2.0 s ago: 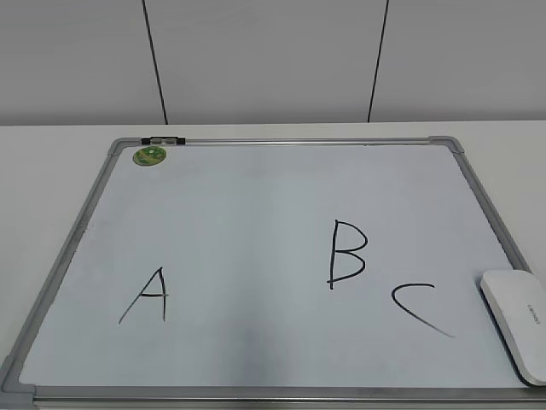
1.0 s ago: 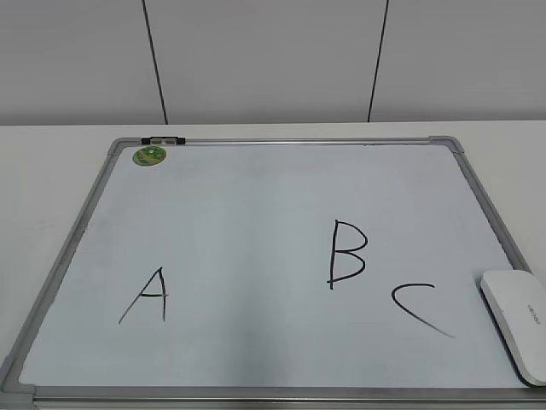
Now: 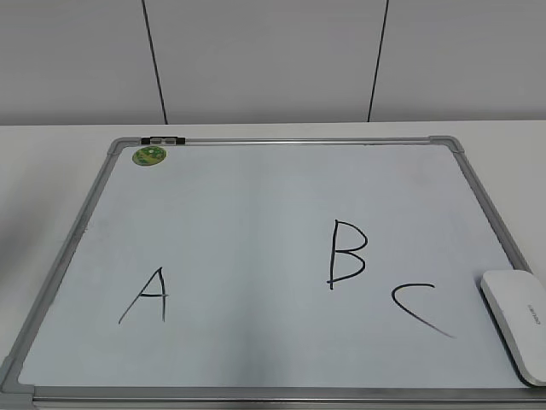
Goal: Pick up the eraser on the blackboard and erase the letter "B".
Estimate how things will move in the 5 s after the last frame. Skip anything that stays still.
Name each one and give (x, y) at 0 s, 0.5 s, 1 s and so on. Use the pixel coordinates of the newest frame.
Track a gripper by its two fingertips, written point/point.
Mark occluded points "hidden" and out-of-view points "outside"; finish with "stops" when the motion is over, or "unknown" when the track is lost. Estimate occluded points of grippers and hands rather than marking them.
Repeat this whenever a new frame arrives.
robot's left gripper: outside/(9, 167) (39, 201)/(82, 203) (55, 212)/(93, 214) (58, 210)/(95, 213) (77, 214)/(107, 215) (87, 215)/(110, 215) (90, 222)/(108, 221) (92, 226)/(107, 225) (100, 228)/(104, 228) stops

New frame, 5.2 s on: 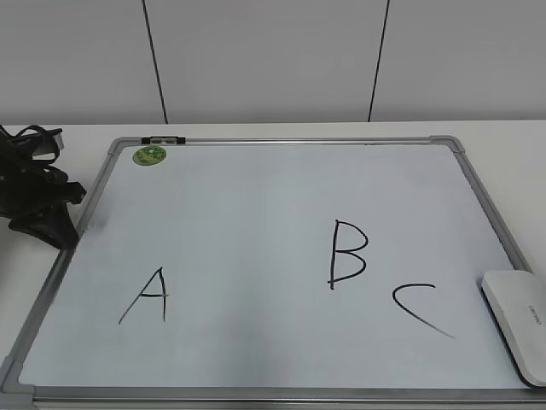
white board eraser: (523, 326) (523, 326) (524, 326) (525, 326) (531, 308) (475, 223) (394, 211) (368, 217) (365, 217) (366, 215) (368, 208)
robot's right gripper: outside outside (519, 348)/outside (515, 343)/outside (520, 334)/outside (467, 235)/(514, 227) (365, 218)/(406, 213) (343, 232)/(380, 227) (349, 230)/(381, 218) (359, 230)/(385, 211) (361, 223)/(384, 202)

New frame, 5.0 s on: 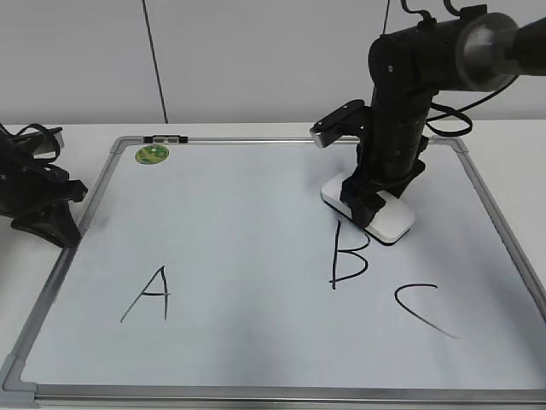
white board eraser: (368, 208) (362, 207) (357, 213) (355, 227) (337, 250) (326, 257) (317, 262) (316, 259) (337, 239) (357, 219) (365, 207)
robot's right gripper: (361, 223)/(384, 202) (354, 222)/(374, 199) (352, 235)/(371, 213) (348, 247)/(369, 226) (332, 276)/(352, 248) (309, 302)/(326, 270) (298, 307)/(315, 273) (327, 258)/(346, 232) (371, 191)/(395, 170) (373, 203)/(397, 183) (363, 220)/(386, 200)

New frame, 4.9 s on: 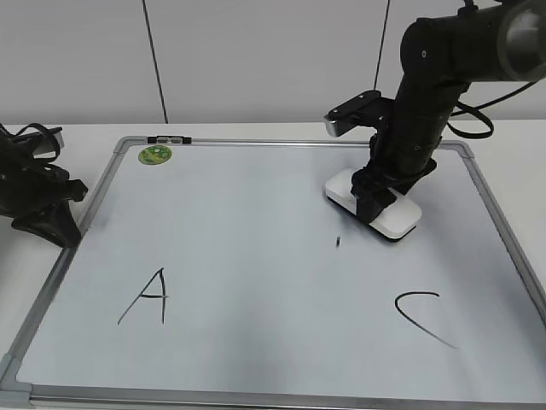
white board eraser: (373, 204) (340, 216) (306, 224) (336, 213) (391, 199) (469, 178) (485, 211) (491, 222) stops
robot's left gripper: (105, 226)/(107, 226) (105, 226)/(107, 226) (105, 226)/(107, 226) (106, 226)/(109, 225) (107, 226)/(110, 225) (108, 226)/(110, 226) (105, 225)/(107, 225) (104, 225)/(106, 225) (103, 225)/(106, 225) (99, 226)/(108, 225) (84, 206)/(110, 202)
robot's right gripper: (365, 219)/(388, 200) (333, 236)/(354, 213) (293, 247)/(312, 220) (333, 228)/(355, 207) (376, 207)/(400, 187) (450, 186)/(487, 175) (464, 217)/(506, 213) (471, 227)/(514, 226) (472, 232)/(519, 230) (484, 215)/(532, 209) (479, 179)/(527, 174)

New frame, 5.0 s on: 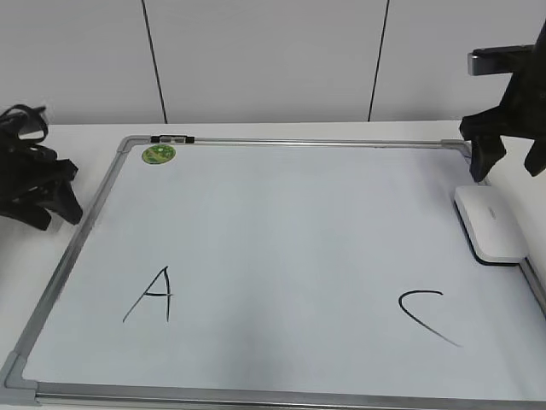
robot's left gripper: (84, 206)/(110, 202) (56, 139)/(87, 134) outside/(5, 73) outside outside outside outside outside outside outside outside
robot's right gripper: (479, 179)/(527, 174) (489, 140)/(538, 135) outside outside outside outside outside outside outside outside outside

